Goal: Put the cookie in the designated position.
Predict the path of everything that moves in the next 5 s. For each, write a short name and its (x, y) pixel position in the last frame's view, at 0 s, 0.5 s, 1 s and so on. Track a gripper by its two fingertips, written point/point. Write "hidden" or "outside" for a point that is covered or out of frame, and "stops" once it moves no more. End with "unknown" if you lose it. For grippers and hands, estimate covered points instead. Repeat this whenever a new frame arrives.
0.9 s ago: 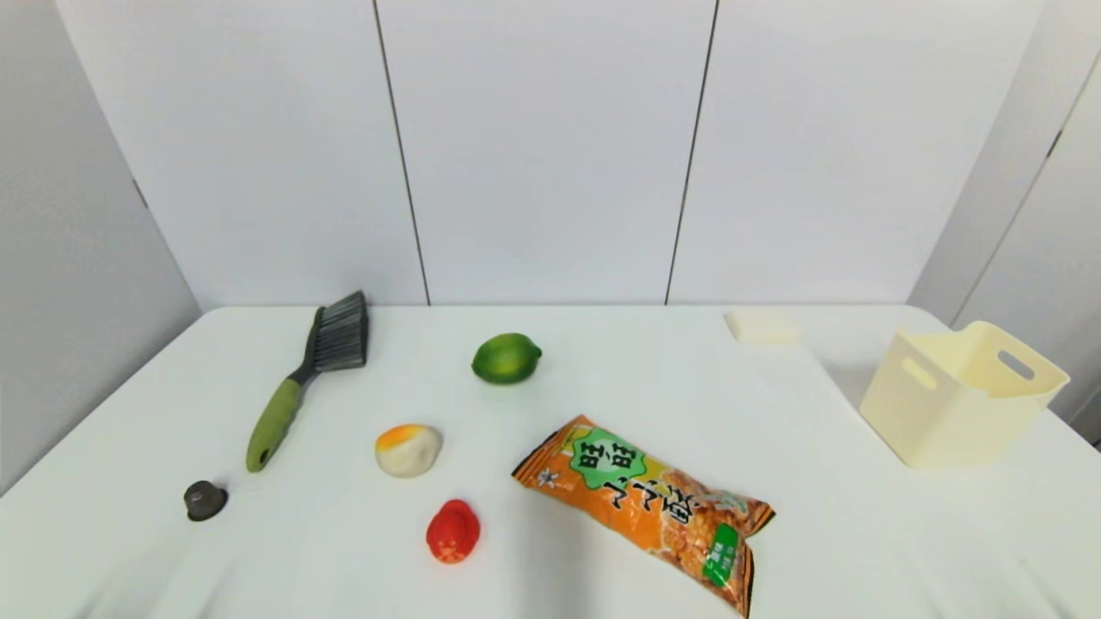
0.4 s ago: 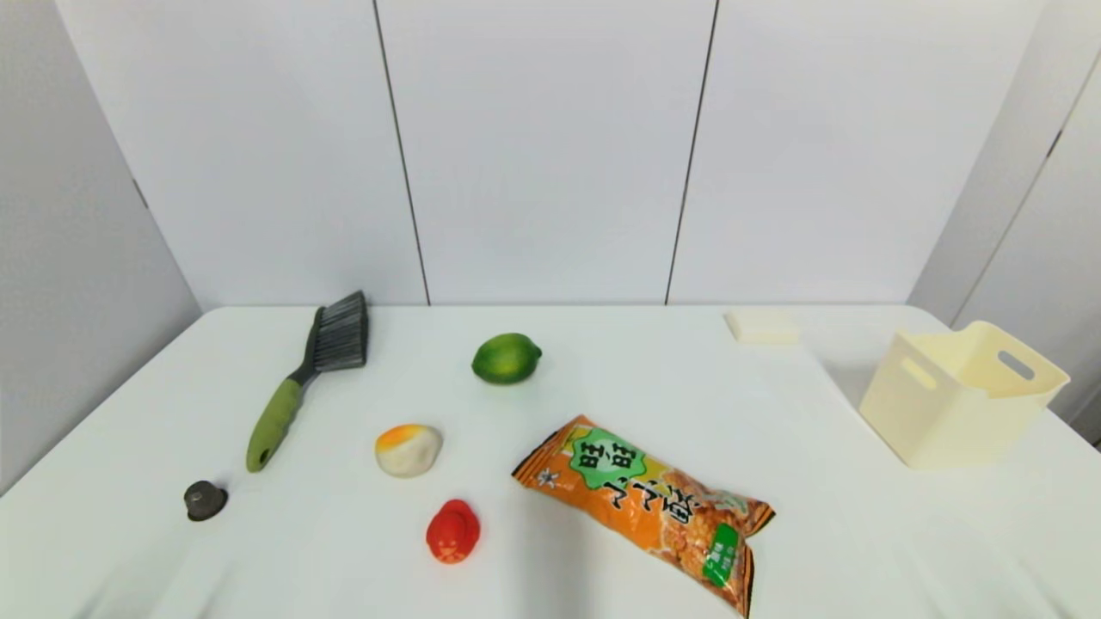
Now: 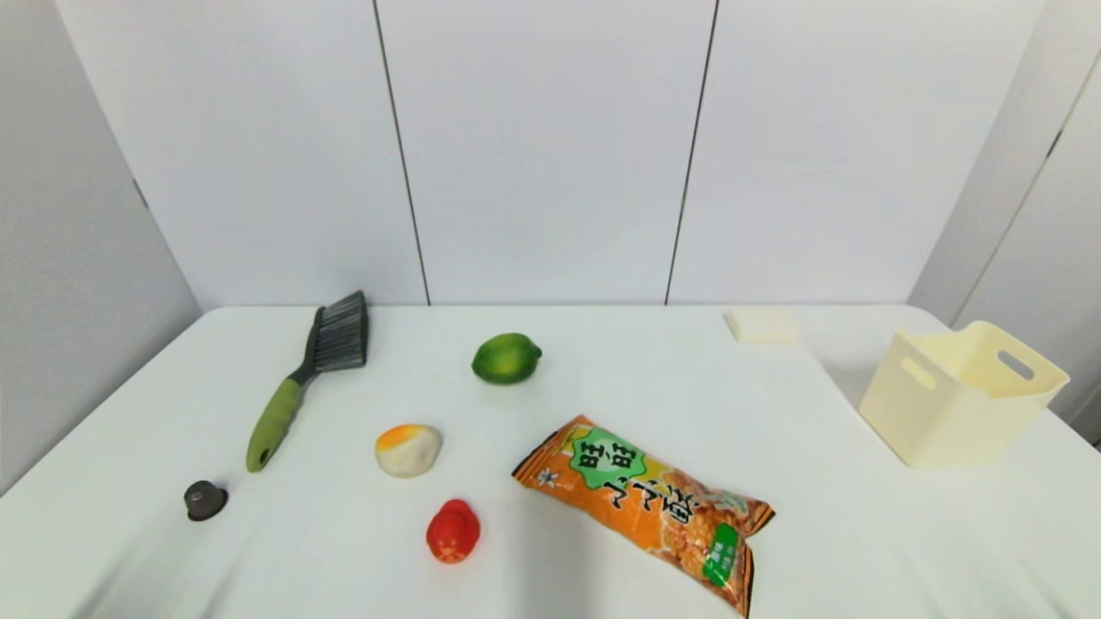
orange snack bag: (647, 507) (647, 507) (647, 507) (647, 507) (647, 507) (645, 506) (643, 506) (641, 494) (611, 383) (452, 236) (288, 193)
robot's left gripper: outside (168, 363)/(262, 438) (515, 301)/(552, 389) (614, 414)/(615, 522) (646, 428)/(647, 529) (643, 458)/(642, 556) (639, 478)/(641, 528) (639, 482)/(640, 509) (640, 393)/(645, 414) (462, 209)/(470, 223) (258, 173)/(273, 181)

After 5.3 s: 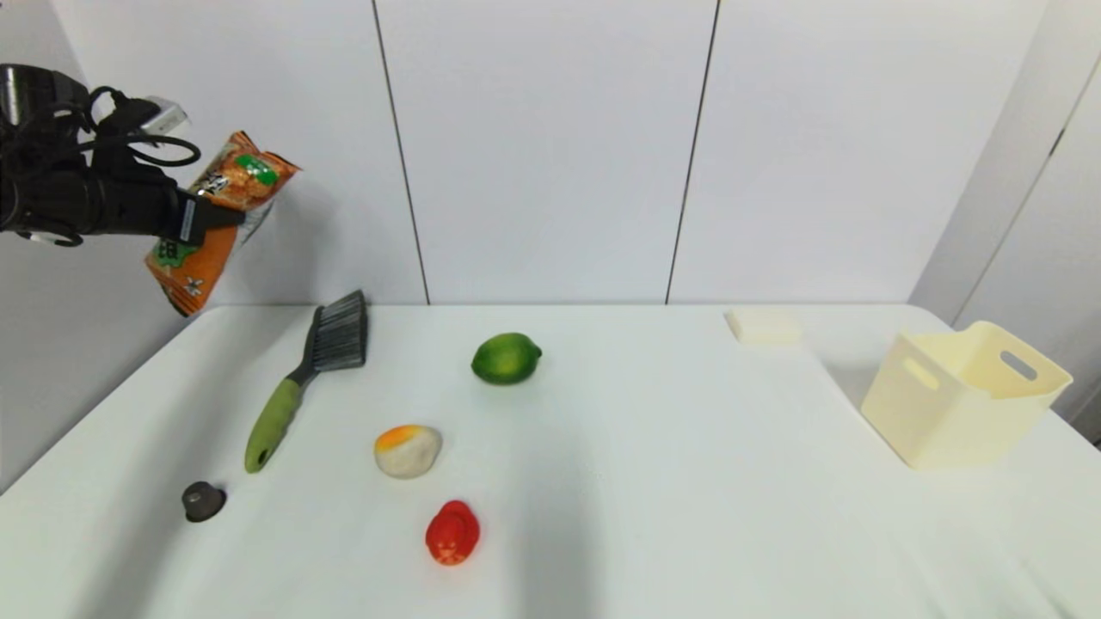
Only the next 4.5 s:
orange snack bag: (220, 220) (221, 280) (229, 334) (249, 343) stops
robot's left gripper: (224, 216)/(238, 221) (225, 291)/(239, 295) (228, 324)/(248, 328) (215, 321)/(260, 331) (196, 323)/(256, 337) (110, 348)/(200, 372) outside/(103, 460) outside/(69, 616) outside outside

